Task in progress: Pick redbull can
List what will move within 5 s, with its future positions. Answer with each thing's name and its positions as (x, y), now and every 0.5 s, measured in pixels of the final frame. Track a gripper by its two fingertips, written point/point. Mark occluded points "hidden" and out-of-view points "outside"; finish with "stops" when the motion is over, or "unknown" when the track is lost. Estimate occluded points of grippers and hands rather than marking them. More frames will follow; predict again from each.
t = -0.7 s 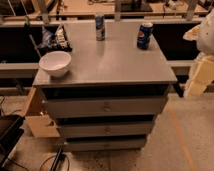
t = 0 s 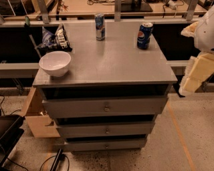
robot gripper with yellow padded fingers: (183, 93)/(182, 33) (157, 70)/(168, 18) (131, 47)/(153, 2) (121, 30)/(144, 0) (120, 27)/(142, 0) (110, 25)/(132, 0) (101, 24)/(121, 4) (94, 24)/(112, 10) (92, 26)/(106, 14) (91, 25)/(102, 18) (92, 24)/(100, 20)

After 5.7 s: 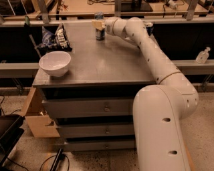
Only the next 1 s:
blue and silver Red Bull can: (100, 26) (101, 15) (105, 4)
robot gripper with yellow padded fingers: (93, 23)/(100, 20) (93, 12)/(101, 10) (98, 0)/(105, 0)

